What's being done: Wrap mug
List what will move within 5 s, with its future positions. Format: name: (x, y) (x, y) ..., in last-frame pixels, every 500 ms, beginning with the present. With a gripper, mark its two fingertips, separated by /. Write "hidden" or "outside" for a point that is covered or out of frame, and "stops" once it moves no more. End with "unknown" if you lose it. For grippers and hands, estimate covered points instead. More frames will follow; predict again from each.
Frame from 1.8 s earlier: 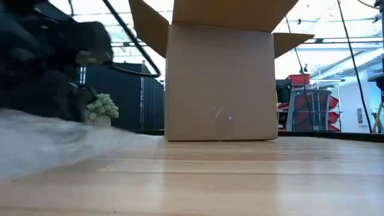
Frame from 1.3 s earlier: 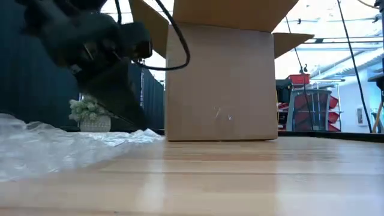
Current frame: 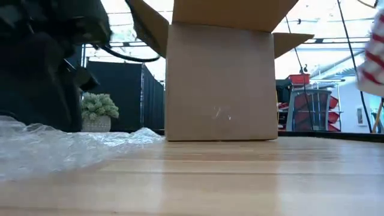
red and white patterned mug: (378, 57) (340, 41) (314, 37) (217, 19) (258, 22) (250, 33) (210, 70) (185, 104) (167, 109) stops
clear bubble wrap sheet: (54, 148) (69, 141) (174, 171) (174, 171) (165, 137) (180, 114) (192, 108) stops
left gripper: (68, 136)/(78, 133) (147, 137)/(156, 133) (232, 80)/(236, 65) (80, 86)/(88, 83) (147, 42)/(158, 43) (170, 42)/(181, 40) outside outside outside outside outside
right gripper: outside (362, 22)/(369, 9) (322, 24)/(330, 11) outside outside (219, 15)/(231, 12) (196, 46)/(208, 43) (169, 79)/(183, 74) (171, 66)/(189, 66) (180, 57)/(201, 57) outside

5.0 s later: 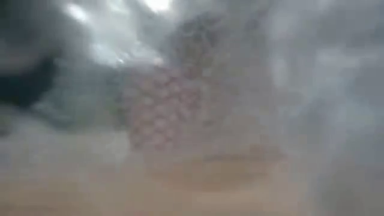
red and white patterned mug: (167, 109) (169, 108) (194, 103) (209, 103) (207, 105) (205, 105) (203, 105) (203, 105) stops
clear bubble wrap sheet: (192, 108) (194, 108) (212, 154) (214, 165) (184, 127) (172, 112) (209, 106) (210, 110) (199, 117) (195, 114) (204, 114)
left gripper: outside outside (72, 139)/(89, 137) (84, 96)/(94, 93) (119, 60)/(125, 55) (155, 32)/(163, 24) (188, 46)/(200, 35) (179, 58)/(189, 49) (158, 67)/(166, 61) (150, 48)/(157, 44) (171, 33)/(180, 30)
right gripper: outside (329, 63)/(342, 69) outside outside (214, 20)/(219, 16) (172, 28)/(181, 30) (176, 52)/(188, 55) (184, 61)/(196, 64) (190, 67)/(201, 69) stops

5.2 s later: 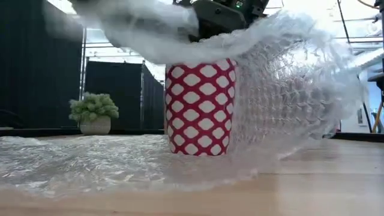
red and white patterned mug: (200, 106) (201, 106) (201, 106) (201, 106) (203, 105) (206, 105) (209, 106) stops
clear bubble wrap sheet: (207, 114) (210, 119) (210, 121) (210, 122) (200, 129) (193, 135) (198, 135) (200, 136) (201, 137) (203, 137) (206, 137)
left gripper: (180, 27)/(189, 24) (192, 58)/(199, 54) (195, 65)/(201, 60) (195, 66)/(201, 61) (196, 63)/(202, 58) (198, 62)/(204, 57) (201, 65)/(207, 60) (202, 65)/(208, 60) (203, 65)/(209, 61) (202, 63)/(208, 57) (195, 56)/(204, 43)
right gripper: (192, 67)/(203, 69) (199, 44)/(221, 44) (203, 13)/(234, 19) (202, 45)/(225, 43) (199, 83)/(213, 74) (201, 73)/(214, 65) (209, 38)/(225, 35) (207, 42)/(224, 42) (206, 63)/(220, 63) (201, 74)/(213, 74) (201, 72)/(213, 72)

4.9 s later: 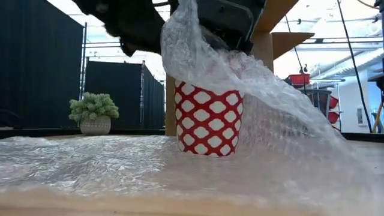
red and white patterned mug: (209, 104) (211, 104) (215, 104) stops
clear bubble wrap sheet: (205, 137) (209, 136) (217, 132) (223, 128) (221, 130) (218, 134) (220, 132) (226, 125) (231, 118) (229, 120) (221, 121)
left gripper: (192, 55)/(201, 42) (206, 61)/(214, 50) (213, 68)/(219, 60) (211, 66)/(218, 58) (213, 50)/(221, 41) (214, 59)/(223, 51) (213, 69)/(221, 62) (212, 72)/(220, 65) (154, 72)/(165, 58) (55, 89)/(83, 64) (31, 105)/(78, 89)
right gripper: (201, 72)/(213, 72) (204, 69)/(217, 69) (212, 60)/(227, 60) (218, 48)/(236, 48) (214, 50)/(232, 50) (210, 42)/(230, 42) (216, 48)/(235, 48) (221, 56)/(237, 56) (226, 61)/(238, 61) stops

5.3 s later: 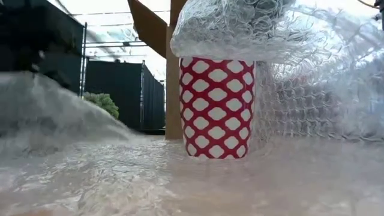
clear bubble wrap sheet: (213, 120) (198, 111) (201, 114) (225, 102) (213, 117) (233, 102) (247, 89) (239, 85) (248, 91) (258, 96) (257, 96)
left gripper: (27, 96)/(69, 96) (54, 42)/(69, 39) (60, 96)/(75, 90) (63, 141)/(90, 135) (66, 111)/(87, 105) (118, 79)/(132, 73) (160, 56)/(169, 50) (167, 62)/(176, 56) (178, 56)/(187, 49) (189, 51)/(198, 42) (159, 50)/(168, 44)

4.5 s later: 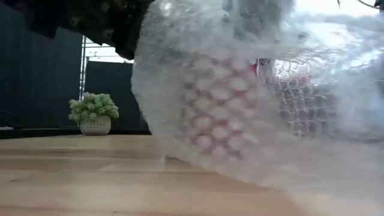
red and white patterned mug: (220, 106) (221, 106) (221, 106) (224, 106) (227, 106) (228, 106) (229, 106) stops
clear bubble wrap sheet: (258, 96) (257, 96) (255, 96) (255, 99) (256, 101) (261, 99) (262, 97) (261, 94) (261, 90) (264, 89) (267, 90)
left gripper: (189, 51)/(198, 42) (159, 50)/(168, 44) (129, 49)/(137, 46) (170, 60)/(183, 52) (188, 66)/(202, 55) (192, 67)/(205, 56) (192, 66)/(206, 56) (193, 66)/(207, 54) (195, 65)/(211, 51) (186, 80)/(199, 67) (175, 98)/(183, 88)
right gripper: (231, 62)/(243, 62) (232, 62)/(244, 62) (233, 62)/(245, 62) (235, 62)/(247, 62) (237, 61)/(249, 61) (241, 47)/(256, 47) (248, 30)/(266, 30) (245, 32)/(262, 32) (233, 45)/(249, 45) (234, 50)/(248, 50) (237, 52)/(250, 52)

